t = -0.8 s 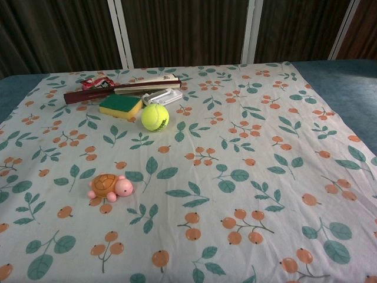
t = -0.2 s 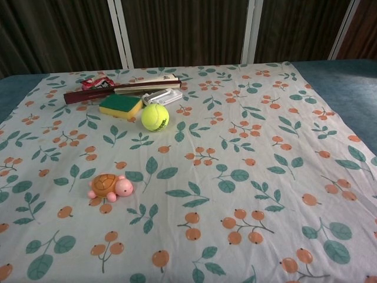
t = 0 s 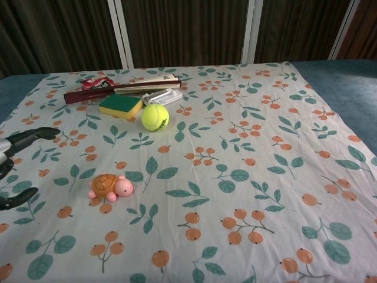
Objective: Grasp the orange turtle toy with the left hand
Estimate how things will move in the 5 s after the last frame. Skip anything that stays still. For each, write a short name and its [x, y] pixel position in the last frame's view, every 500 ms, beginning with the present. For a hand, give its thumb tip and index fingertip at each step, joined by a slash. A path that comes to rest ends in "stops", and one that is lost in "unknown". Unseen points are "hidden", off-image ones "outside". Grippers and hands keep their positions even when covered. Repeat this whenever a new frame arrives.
orange and pink turtle toy: [110, 187] [110, 187] [110, 189] [111, 186] [120, 184] [125, 185] [122, 182] [119, 179] [118, 182] [118, 189] [118, 191]
left robot hand: [37, 189]/[59, 131] [84, 200]/[103, 168] [95, 199]/[105, 176] [100, 193]/[107, 175] [99, 192]/[115, 167] [103, 194]/[126, 160] [111, 190]/[127, 164] [115, 185]/[125, 169] [113, 191]/[130, 160] [93, 201]/[123, 149] [75, 202]/[109, 145]

